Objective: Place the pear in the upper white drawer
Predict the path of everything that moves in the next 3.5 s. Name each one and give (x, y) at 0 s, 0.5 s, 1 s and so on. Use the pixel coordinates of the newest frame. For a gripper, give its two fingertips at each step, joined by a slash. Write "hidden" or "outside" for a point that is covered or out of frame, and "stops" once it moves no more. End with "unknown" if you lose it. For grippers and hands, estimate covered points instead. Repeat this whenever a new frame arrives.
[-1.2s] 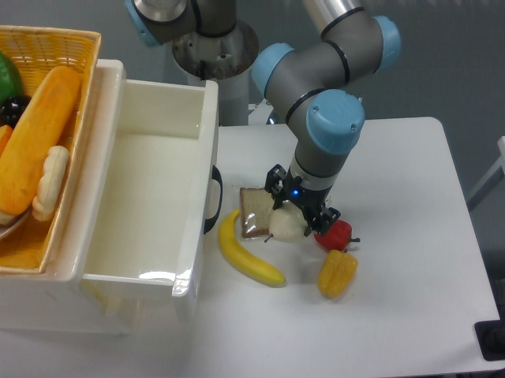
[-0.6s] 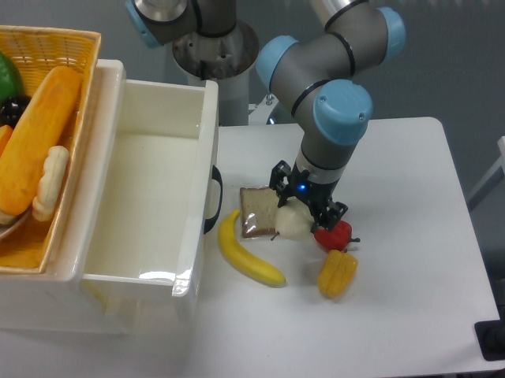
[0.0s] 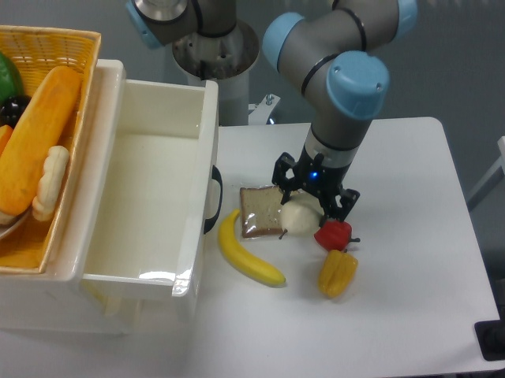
pale pear: (301, 216) (280, 185) (259, 155) (219, 137) (183, 136) (169, 140) (169, 170) (172, 208)
gripper: (316, 223)/(292, 209) (311, 199)/(285, 187) (292, 163)/(263, 152) (239, 140)/(209, 125) (196, 141)/(167, 124) (187, 146)/(155, 127) (178, 157)/(143, 133) (179, 162)/(137, 132)

